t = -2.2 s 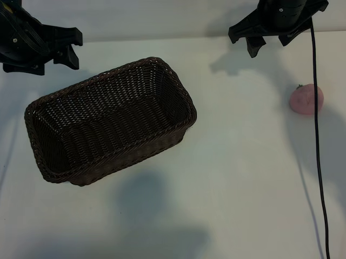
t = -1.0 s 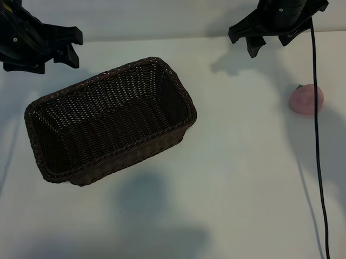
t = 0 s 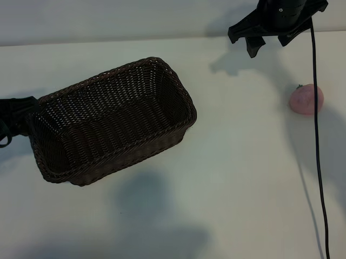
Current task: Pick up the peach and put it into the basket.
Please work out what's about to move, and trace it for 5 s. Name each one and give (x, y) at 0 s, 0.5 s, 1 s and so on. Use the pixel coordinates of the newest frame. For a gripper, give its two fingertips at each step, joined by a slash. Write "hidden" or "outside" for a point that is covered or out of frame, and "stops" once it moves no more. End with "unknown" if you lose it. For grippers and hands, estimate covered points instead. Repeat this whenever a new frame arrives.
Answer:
dark brown wicker basket: (111, 121) (111, 121) (111, 121) (111, 121) (116, 119) (120, 117) (118, 112) (120, 100) (128, 83) (156, 88) (164, 93)
robot's left gripper: outside/(24, 131) (12, 146)/(42, 134) (30, 153)/(58, 142) (44, 159)/(70, 149) (52, 159)/(68, 152) (58, 157)/(66, 153) (54, 142)/(59, 140) (52, 125)/(56, 123) (59, 97)/(63, 95) (100, 99)/(104, 98) (109, 107)/(113, 106)

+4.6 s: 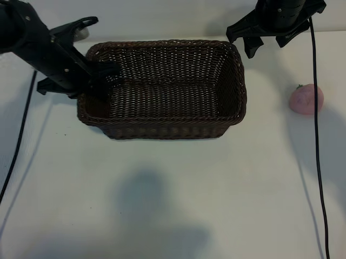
dark brown wicker basket: (162, 90) (165, 94) (166, 97) stops
robot's left gripper: (104, 99)/(108, 98) (109, 107)/(113, 106) (109, 106)/(115, 105) (96, 99)/(121, 93) (57, 72)/(86, 68) (46, 82)/(75, 81) (43, 83)/(72, 81) stops
robot's right gripper: (250, 54)/(277, 45) (250, 54)/(277, 45) (250, 54)/(277, 45) (250, 54)/(277, 46) (250, 54)/(276, 46) (250, 54)/(276, 46) (250, 54)/(276, 46) (252, 53)/(279, 45) (252, 53)/(280, 45) (256, 52)/(284, 44) (302, 75)/(330, 71)

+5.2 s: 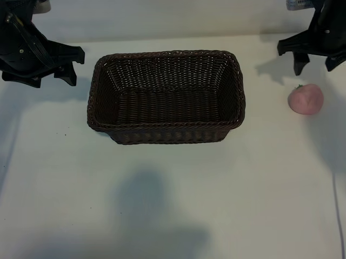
pink peach: (307, 99) (307, 99) (305, 100) (308, 98) (324, 62) (273, 69) (221, 76) (197, 86) (193, 96) (197, 98) (200, 99)
robot's right gripper: (299, 73)/(327, 69) (302, 90)/(328, 88) (303, 99)/(316, 97) (313, 94)/(315, 94) (324, 55)/(326, 54) (281, 52)/(283, 51) (201, 61)/(203, 60) (191, 88)/(193, 88) (181, 95)/(197, 88) (181, 84)/(204, 73) (212, 56)/(237, 49)

